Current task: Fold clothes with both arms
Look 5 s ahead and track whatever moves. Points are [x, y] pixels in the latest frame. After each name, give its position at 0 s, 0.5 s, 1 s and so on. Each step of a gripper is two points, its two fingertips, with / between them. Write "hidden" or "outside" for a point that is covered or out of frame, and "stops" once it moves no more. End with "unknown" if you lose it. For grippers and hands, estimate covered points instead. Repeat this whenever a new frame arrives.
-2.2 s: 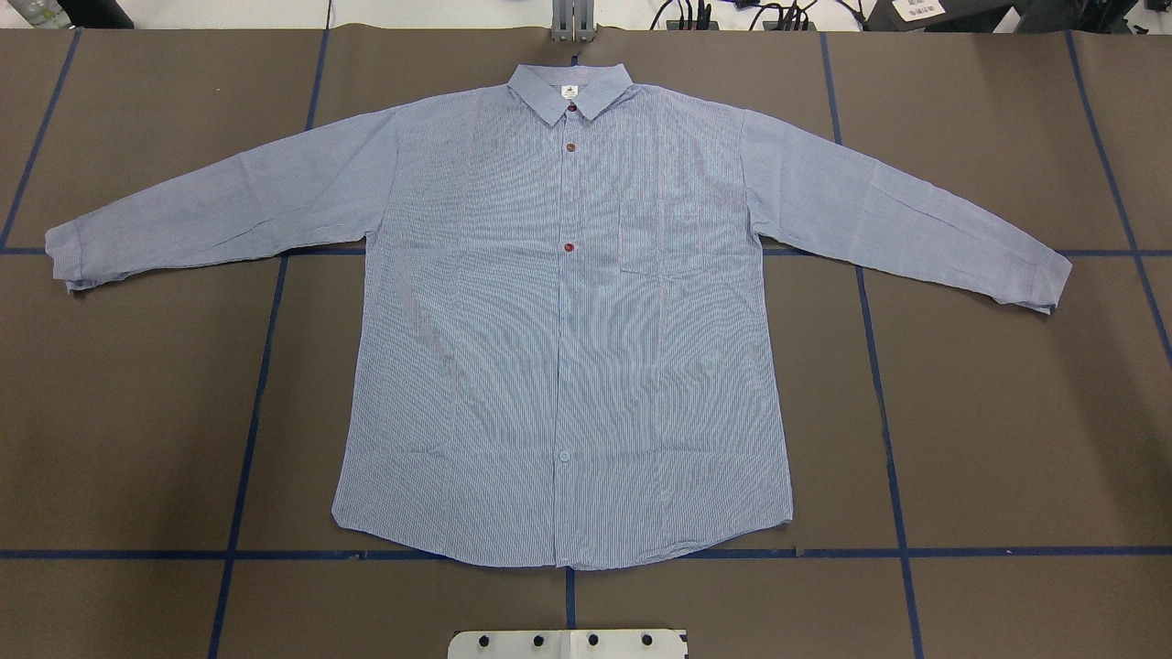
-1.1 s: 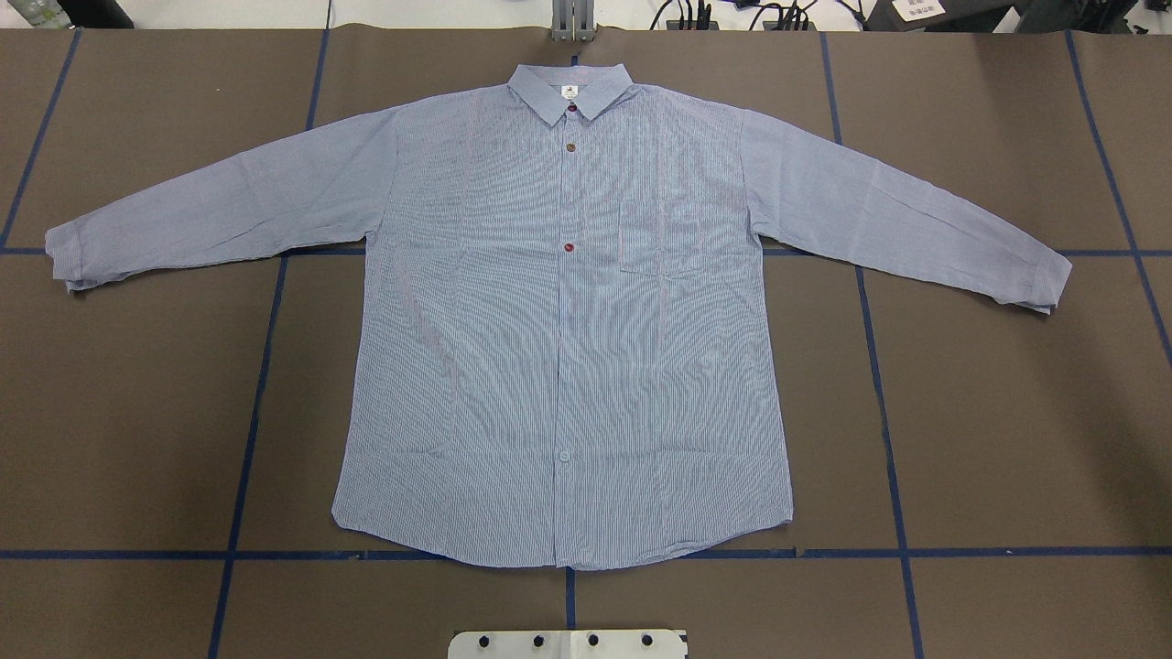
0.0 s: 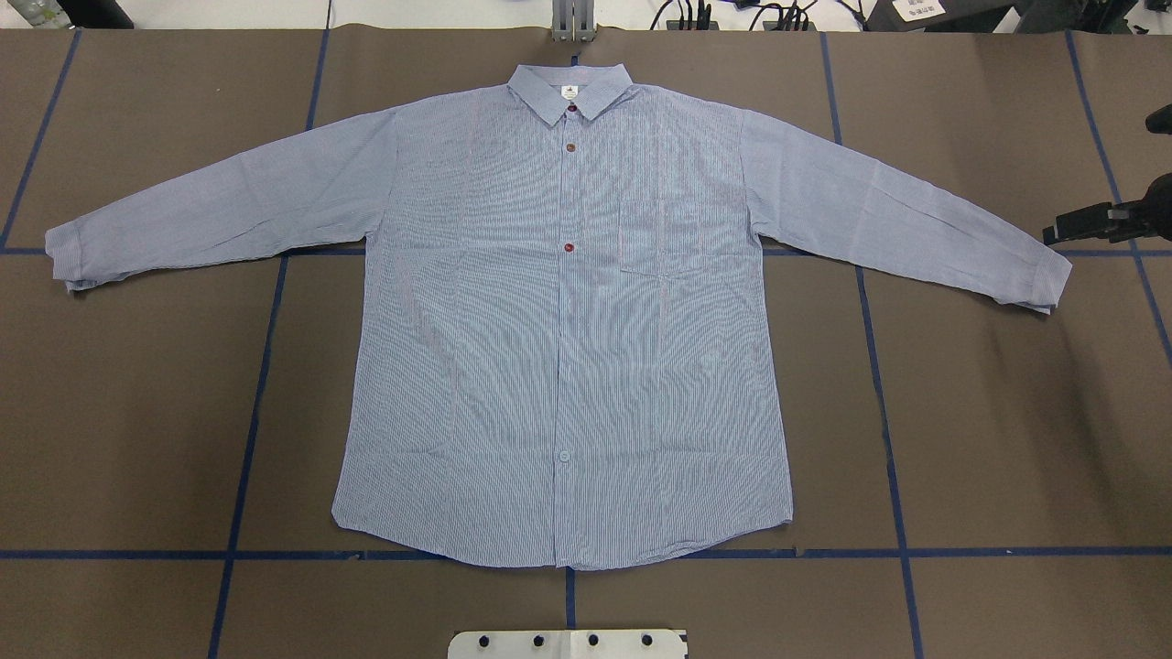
light blue striped shirt: [562, 306] [562, 306] [562, 306] [562, 306] [562, 306] [562, 306] [561, 306] [556, 306] [545, 308] [530, 311] [526, 316]
robot's right gripper: [1052, 237]/[1113, 234] [1031, 277]/[1082, 277] [1031, 290]/[1076, 289] [1027, 297]/[1069, 295] [1027, 301]/[1063, 299] [1034, 302]/[1052, 301] [1040, 301]/[1042, 301] [1002, 264]/[1003, 264] [877, 174]/[877, 174] [684, 123]/[684, 123] [538, 113]/[538, 113]

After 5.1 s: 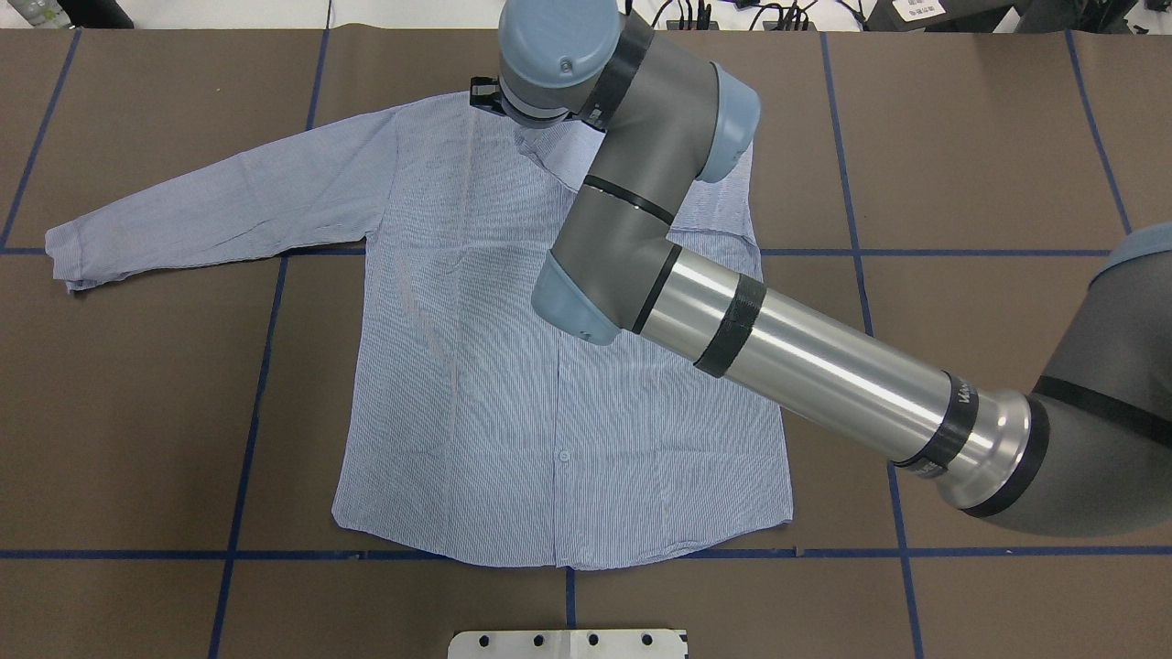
robot's left gripper: outside outside outside outside outside outside outside/[6, 221] outside/[41, 236] [26, 253]/[83, 257] [45, 266]/[102, 271] [50, 272]/[103, 278]
robot's right gripper: [528, 117]/[529, 117] [480, 177]/[481, 177] [419, 179]/[455, 179] [418, 132]/[494, 137] [580, 107]/[659, 106] [799, 144]/[875, 126] [913, 164]/[987, 141] [928, 179]/[998, 158] stops

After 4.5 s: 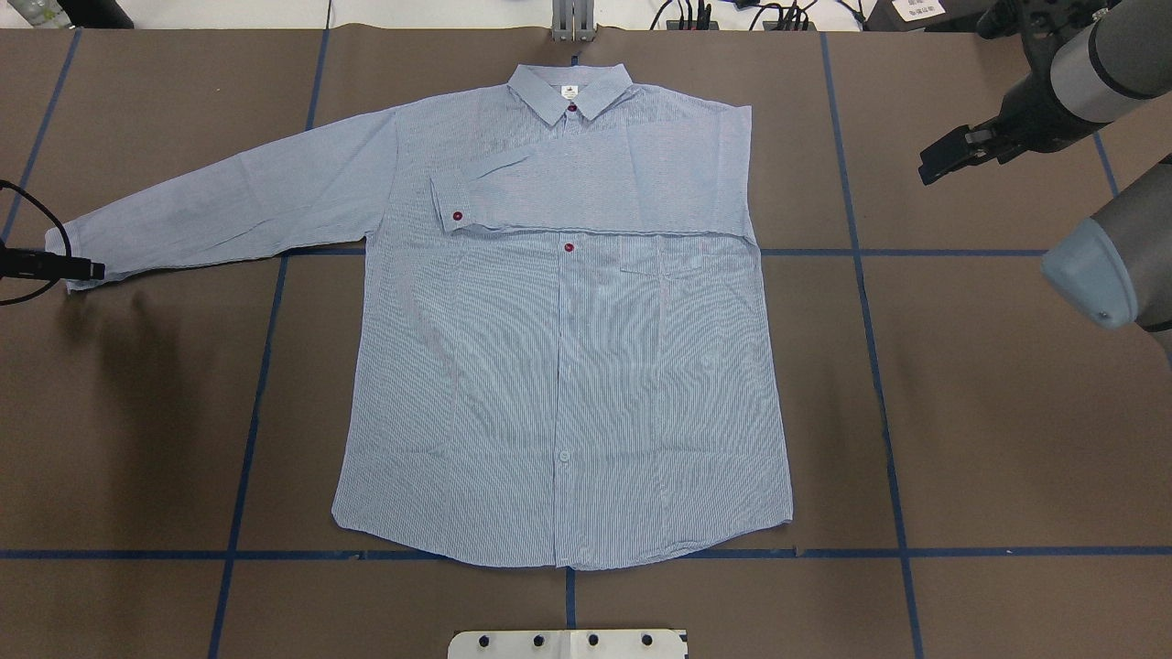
light blue striped shirt: [526, 317] [526, 317] [526, 317] [526, 317] [527, 317] [533, 317] [545, 320] [559, 325] stops
robot's left gripper: [46, 266]/[102, 272] [50, 272]/[102, 278] [67, 274]/[98, 277] [84, 276]/[85, 276] [98, 275]/[98, 276] [139, 232]/[140, 232] [250, 168]/[251, 168] [422, 162]/[423, 162] [555, 173]/[556, 173] [637, 236]/[638, 236] [676, 265]/[682, 263]

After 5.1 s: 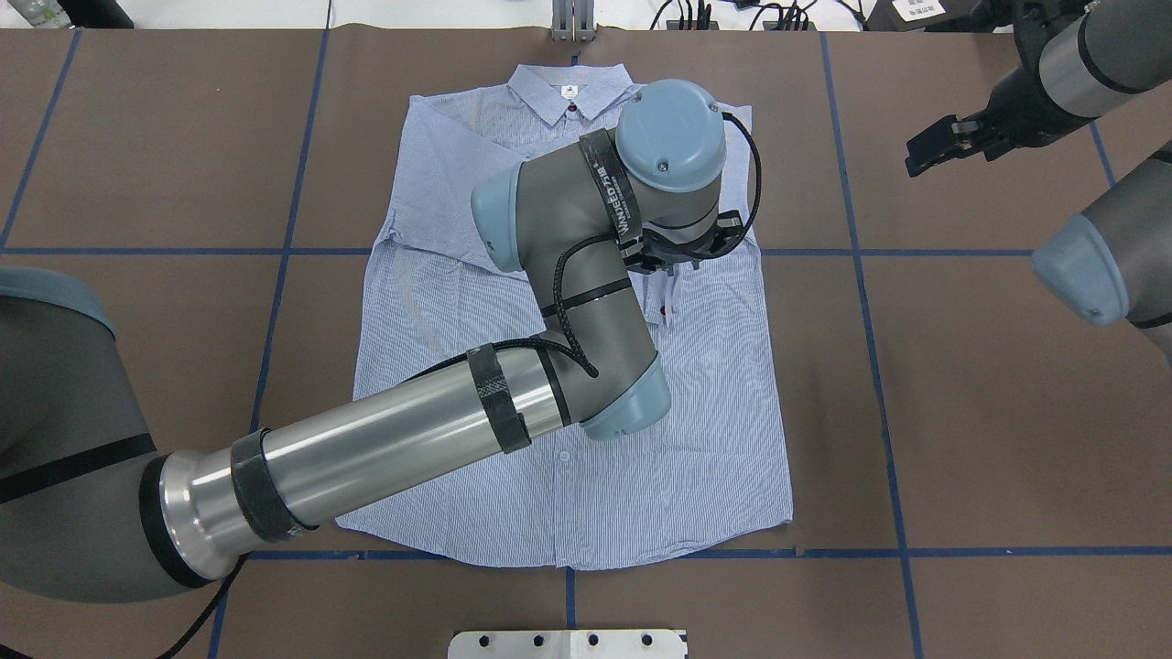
robot's left gripper: [675, 268]/[692, 264] [668, 287]/[742, 270] [541, 329]/[619, 322] [422, 377]/[500, 376] [351, 462]/[426, 459] [308, 500]/[380, 497] [324, 506]/[384, 503] [339, 504]/[377, 503] [332, 509]/[369, 508] stops
robot's right gripper: [911, 168]/[982, 153] [892, 170]/[965, 159] [808, 233]/[883, 234] [768, 369]/[845, 372] [759, 459]/[835, 463] [760, 472]/[836, 476] stops

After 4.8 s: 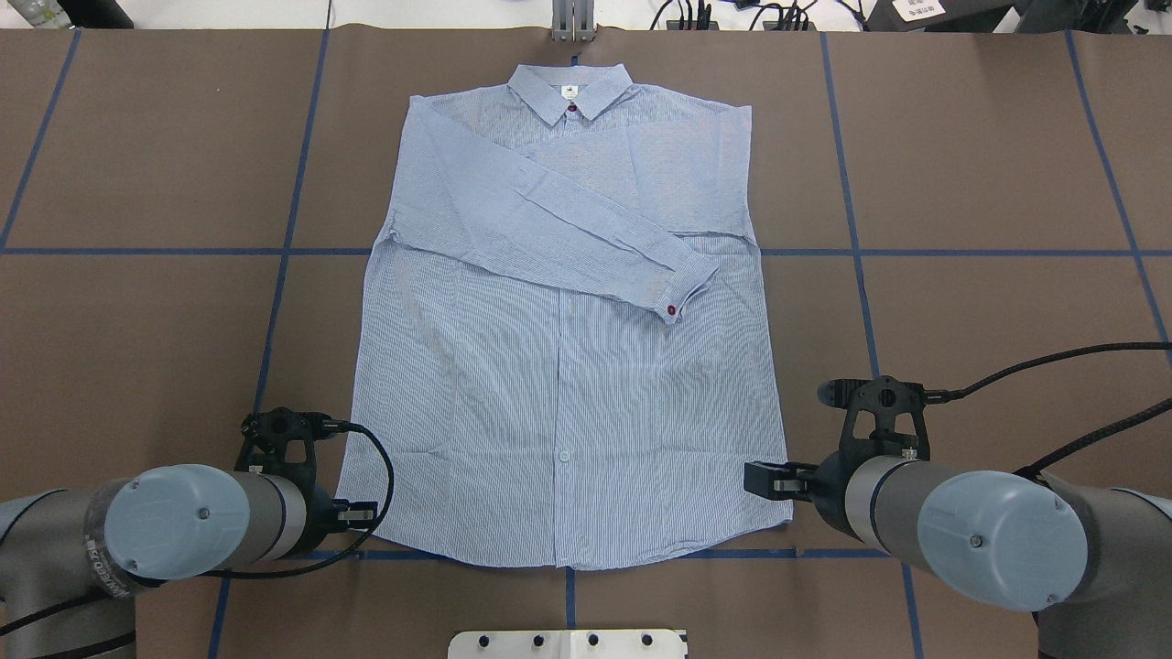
robot's left gripper: [330, 513]/[366, 513] [329, 512]/[365, 513] [332, 512]/[367, 513] [347, 511]/[365, 512] [357, 508]/[358, 508] [364, 507]/[365, 507] [368, 506]/[369, 506] stops
robot's right gripper: [758, 471]/[835, 473] [758, 471]/[834, 474] [758, 471]/[834, 474] [759, 471]/[835, 474] [759, 477]/[836, 481] [753, 490]/[827, 495] [741, 504]/[807, 513] [760, 512]/[799, 517] [769, 517]/[805, 522] [777, 522]/[784, 523] [777, 518]/[778, 518]

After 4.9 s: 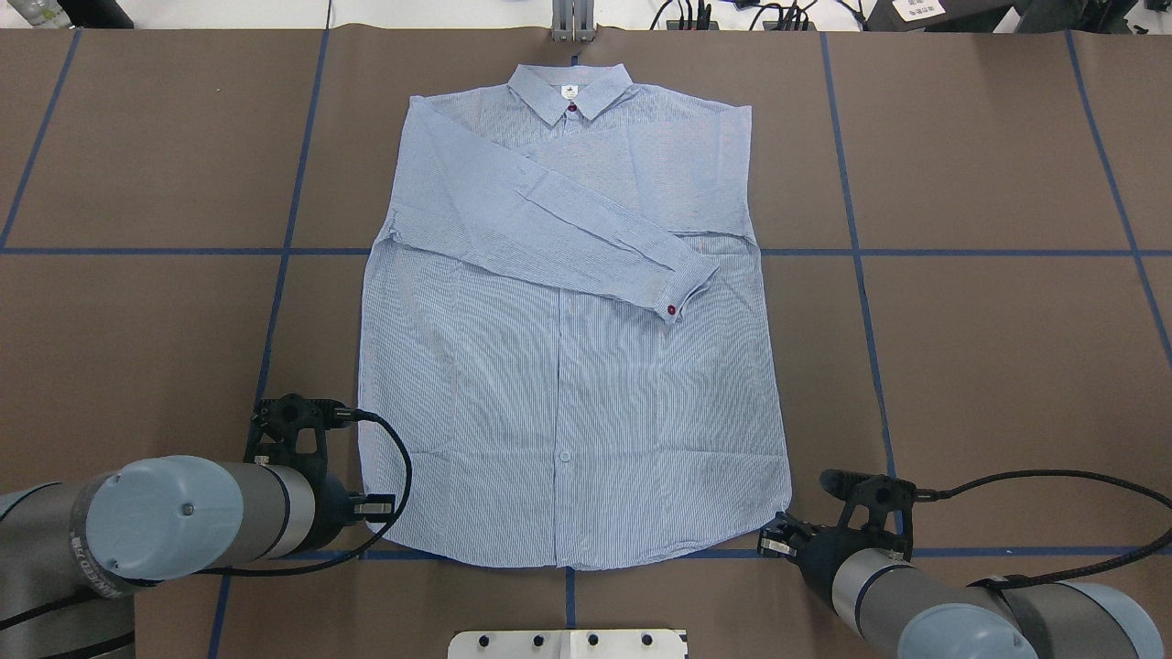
light blue striped shirt: [566, 329] [561, 370] [557, 411] [548, 382] [553, 353] [554, 338] [553, 330] [553, 318] [549, 305] [550, 310] [550, 317]
robot's left gripper: [372, 503]/[373, 503] [359, 543]/[360, 543] [309, 603]/[311, 603] [363, 421]/[364, 421] [325, 307]/[326, 306] [342, 266]/[344, 266] [364, 240]/[365, 240] [371, 221]/[372, 221] [368, 208]/[369, 208] [364, 208]/[365, 208] [356, 227]/[357, 227]
robot's right gripper: [778, 519]/[779, 519] [786, 529]/[787, 529] [838, 546]/[840, 546] [766, 410]/[767, 410] [769, 282]/[770, 282] [751, 232]/[751, 232] [732, 203]/[733, 203] [722, 167]/[723, 168] [695, 122]/[696, 122] [699, 140]/[700, 140] [720, 195]/[724, 195]

